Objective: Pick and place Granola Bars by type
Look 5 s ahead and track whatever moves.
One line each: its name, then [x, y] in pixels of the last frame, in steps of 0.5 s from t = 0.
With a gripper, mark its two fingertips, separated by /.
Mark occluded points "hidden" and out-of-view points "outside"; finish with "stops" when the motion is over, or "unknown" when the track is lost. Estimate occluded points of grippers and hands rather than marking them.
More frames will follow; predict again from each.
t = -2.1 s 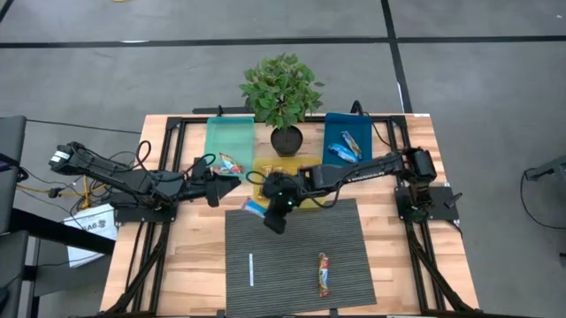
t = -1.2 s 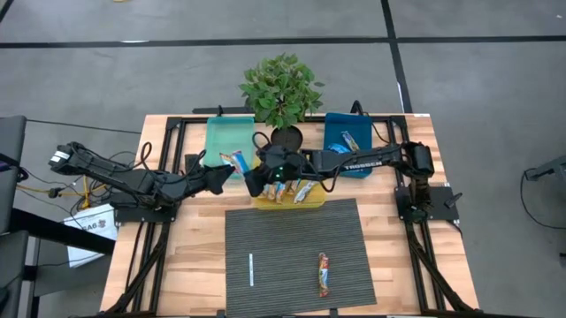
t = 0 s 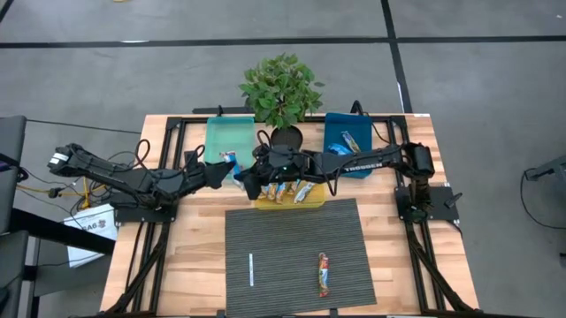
red and blue granola bar: [236, 171] [236, 170] [235, 169] [232, 165] [224, 155] [227, 154] [227, 153] [225, 150] [230, 147] stops
robot's left gripper: [232, 161]/[235, 162] [233, 162]/[235, 163] [234, 162]/[234, 162] [230, 158]/[231, 158] [218, 143]/[218, 143] [222, 147]/[222, 146] [223, 148]/[224, 146] [222, 150]/[225, 145] [229, 144]/[231, 139] [234, 136]/[237, 133] [241, 150]/[244, 150]
robot's right gripper: [235, 176]/[235, 176] [235, 176]/[235, 176] [235, 176]/[235, 176] [242, 181]/[246, 176] [248, 187]/[255, 180] [248, 196]/[254, 190] [248, 207]/[254, 199] [250, 209]/[255, 202] [260, 219]/[265, 211] [278, 246]/[279, 238] [309, 264]/[306, 254]

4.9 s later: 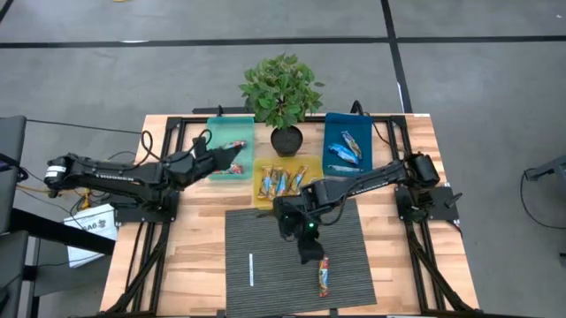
red and orange granola bar: [324, 275] [324, 275] [324, 275] [324, 275] [324, 276] [320, 276] [294, 262] [273, 245] [259, 224] [249, 211] [245, 212]
robot's left gripper: [239, 145]/[242, 145] [246, 167]/[248, 169] [250, 189]/[250, 191] [249, 200]/[248, 203] stops
robot's right gripper: [303, 263]/[300, 254] [316, 269]/[320, 258] [315, 278]/[326, 271] [314, 276]/[327, 273] [317, 278]/[328, 275] [320, 278]/[321, 278] [299, 268]/[299, 268] [266, 244]/[266, 243] [251, 220]/[251, 220] [244, 213]/[245, 212] [241, 211]/[242, 211]

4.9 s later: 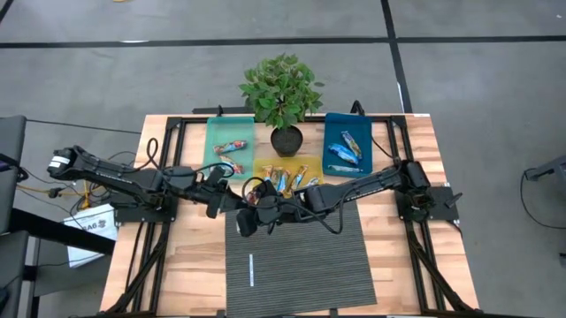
red and orange granola bar: [245, 212] [243, 213] [242, 213] [241, 205] [238, 192] [226, 164] [219, 160] [223, 162] [226, 163] stops
robot's left gripper: [248, 202]/[248, 205] [248, 203]/[248, 205] [248, 203]/[248, 205] [246, 202]/[247, 203] [243, 184]/[244, 185] [226, 154]/[227, 156] [219, 154]/[220, 157] [225, 153]/[225, 155] [228, 156]/[228, 160] [228, 154]/[229, 162] [227, 150]/[230, 158]
robot's right gripper: [242, 211]/[242, 211] [237, 210]/[237, 209] [239, 212]/[240, 212] [235, 218]/[245, 213] [238, 227]/[248, 223] [245, 236]/[254, 231] [249, 237]/[257, 232] [250, 237]/[257, 232] [251, 237]/[259, 232] [251, 238]/[259, 232] [270, 265]/[273, 256]

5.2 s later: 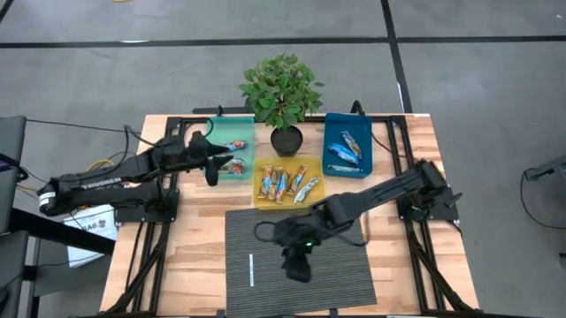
robot's left gripper: [230, 149]/[233, 156] [234, 148]/[235, 152] [233, 146]/[235, 149] [233, 147]/[235, 150] [233, 147]/[235, 150] [234, 149]/[235, 152] [234, 149]/[235, 153] [235, 153]/[236, 156] [237, 160]/[237, 164] [237, 177]/[236, 182] [229, 199]/[226, 206]
robot's right gripper: [283, 267]/[283, 256] [327, 245]/[324, 234] [355, 220]/[352, 211] [362, 225]/[356, 214] [377, 223]/[369, 212] [385, 227]/[377, 218] [380, 227]/[374, 218] [366, 221]/[362, 212] [363, 216]/[359, 208] [361, 211]/[357, 203] [361, 211]/[357, 204]

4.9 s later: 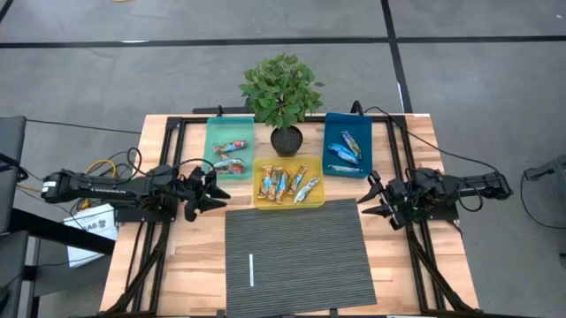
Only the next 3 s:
robot's left gripper: [231, 197]/[228, 203] [222, 201]/[217, 209] stops

